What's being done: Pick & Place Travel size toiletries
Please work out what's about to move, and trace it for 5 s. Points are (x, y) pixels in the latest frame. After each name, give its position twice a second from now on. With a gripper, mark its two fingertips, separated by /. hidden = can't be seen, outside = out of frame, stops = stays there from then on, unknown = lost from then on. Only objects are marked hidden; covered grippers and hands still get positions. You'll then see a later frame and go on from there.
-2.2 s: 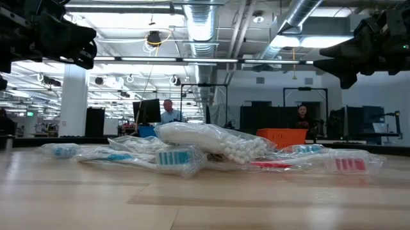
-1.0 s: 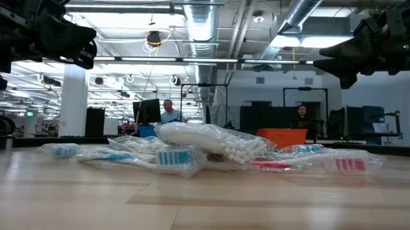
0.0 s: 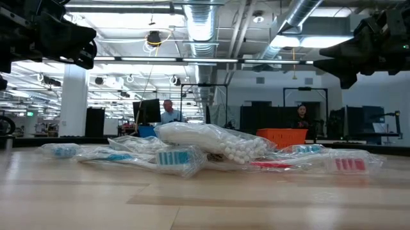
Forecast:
robot's left gripper: (96, 35)/(95, 34) (96, 35)/(95, 34) (96, 35)/(95, 34) (96, 35)/(95, 34) (96, 35)/(95, 34) (96, 18)/(94, 17) outside outside outside outside outside
robot's right gripper: (319, 53)/(314, 63) (319, 53)/(314, 63) (319, 53)/(314, 63) (319, 53)/(314, 63) (319, 53)/(314, 63) (319, 53)/(314, 64) (326, 54)/(318, 68) (330, 2)/(321, 18) outside outside outside

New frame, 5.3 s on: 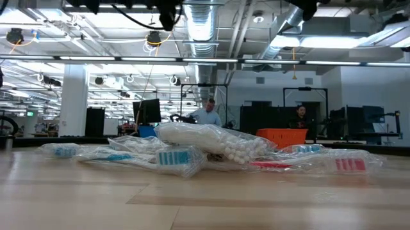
clear packet of white toiletries: (146, 146) (146, 146) (146, 146) (146, 146) (156, 147) (167, 148) (170, 148) stops
robot's left gripper: outside outside (159, 85)/(161, 84) (127, 124)/(129, 123) (129, 139)/(129, 139) (145, 125)/(145, 125) (116, 124)/(122, 123) (117, 147)/(121, 145) (113, 148)/(113, 148) (115, 117)/(115, 117) (101, 139)/(103, 139)
robot's right gripper: outside outside outside/(277, 2) outside/(277, 8) (276, 2)/(276, 10) (277, 4)/(276, 12) (277, 4)/(276, 12) (277, 4)/(276, 12) (277, 5)/(276, 13) stops

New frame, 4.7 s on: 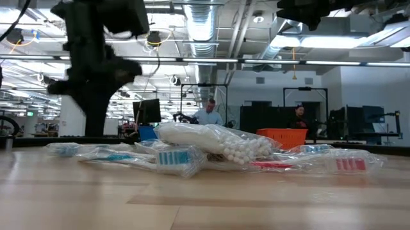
wrapped blue toothbrush: (94, 150) (94, 150) (93, 150) (105, 133) (131, 100) (177, 48) (205, 11) (209, 3) (209, 3) (214, 4) (222, 8)
robot's left gripper: (100, 131)/(100, 131) (102, 139)/(109, 138) (97, 147)/(110, 146) (103, 152)/(104, 152) (147, 85)/(148, 84) (196, 16)/(197, 15) outside outside outside outside outside
robot's right gripper: (277, 6)/(276, 14) (276, 8)/(276, 16) (276, 9)/(276, 17) (276, 10)/(276, 17) (276, 8)/(276, 18) outside/(264, 2) outside outside outside outside outside

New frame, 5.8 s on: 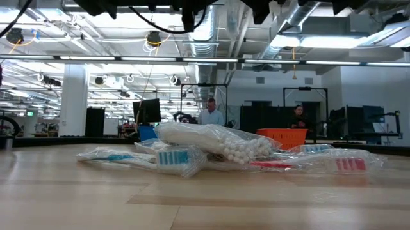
wrapped blue toothbrush: (233, 13) (233, 14) (234, 17) (243, 22) (259, 35) (276, 62) (275, 92) (271, 110) (274, 117) (275, 119) (277, 121)
robot's right gripper: outside outside outside outside (253, 14)/(253, 14) (271, 56)/(271, 57) (264, 90)/(265, 90) (263, 107)/(263, 107) (265, 113)/(265, 113) (261, 112)/(261, 112) (266, 114)/(266, 114)

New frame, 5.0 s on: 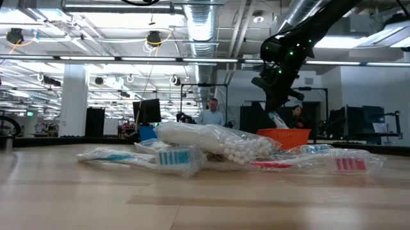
wrapped blue toothbrush: (277, 121) (279, 125) (283, 128) (283, 131) (283, 134) stops
robot's left gripper: outside outside outside outside outside outside outside outside outside (155, 44)/(158, 34) (141, 104)/(147, 95)
robot's right gripper: (266, 114)/(266, 114) (269, 114)/(270, 115) (277, 119)/(278, 119) (274, 133)/(279, 133) (267, 117)/(279, 119) (261, 87)/(269, 90) (266, 78)/(266, 78) (272, 65)/(272, 65) (304, 42)/(304, 42) (286, 36)/(285, 36) (270, 92)/(266, 90)

